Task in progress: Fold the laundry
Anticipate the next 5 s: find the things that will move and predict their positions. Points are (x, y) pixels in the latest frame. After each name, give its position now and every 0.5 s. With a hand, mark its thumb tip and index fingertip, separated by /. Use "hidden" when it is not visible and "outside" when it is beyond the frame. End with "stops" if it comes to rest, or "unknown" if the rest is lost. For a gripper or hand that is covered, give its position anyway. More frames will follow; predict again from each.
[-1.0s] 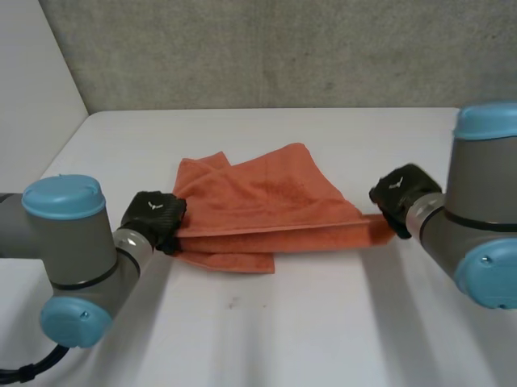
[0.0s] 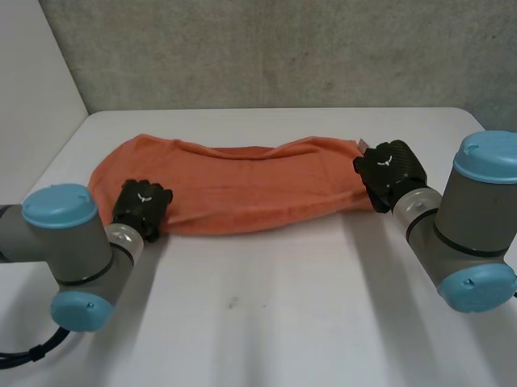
orange towel: (232, 185) (244, 202) (250, 203) (250, 203) (255, 202) (281, 197) (269, 206) (263, 207) (263, 207) (274, 208) (307, 213)
left hand: (153, 237)/(168, 202) (111, 244)/(124, 192) (112, 278)/(132, 226) (116, 281)/(133, 228) (121, 247)/(131, 223) (82, 225)/(92, 201) (101, 205)/(108, 178) (111, 207)/(121, 164) (115, 213)/(126, 150) (121, 223)/(133, 159) (122, 223)/(135, 157)
right hand: (379, 209)/(358, 168) (431, 212)/(418, 184) (437, 217)/(423, 189) (434, 219)/(420, 190) (433, 220)/(419, 191) (469, 235)/(448, 210) (426, 188)/(412, 165) (396, 175)/(381, 133) (426, 191)/(413, 141) (436, 201)/(427, 180) (403, 162)/(393, 139)

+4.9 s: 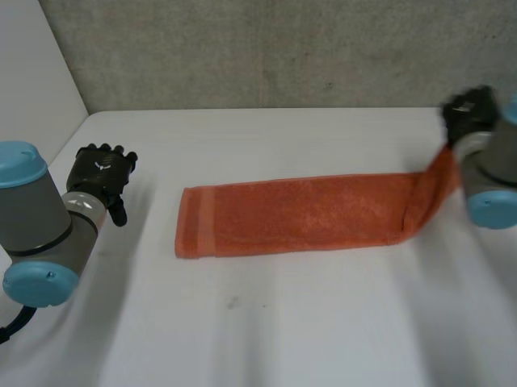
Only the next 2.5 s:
orange towel: (318, 212) (263, 216) (269, 216) (242, 213) (232, 217) (234, 219)
left hand: (121, 223)/(134, 157) (123, 223)/(137, 155) (180, 221)/(200, 155) (163, 212)/(177, 142) (190, 212)/(200, 143) (192, 220)/(200, 153)
right hand: (452, 146)/(446, 126) (204, 226)/(183, 194) (314, 227)/(304, 202) (261, 228)/(243, 198) (256, 217)/(236, 160) (272, 205)/(255, 145)

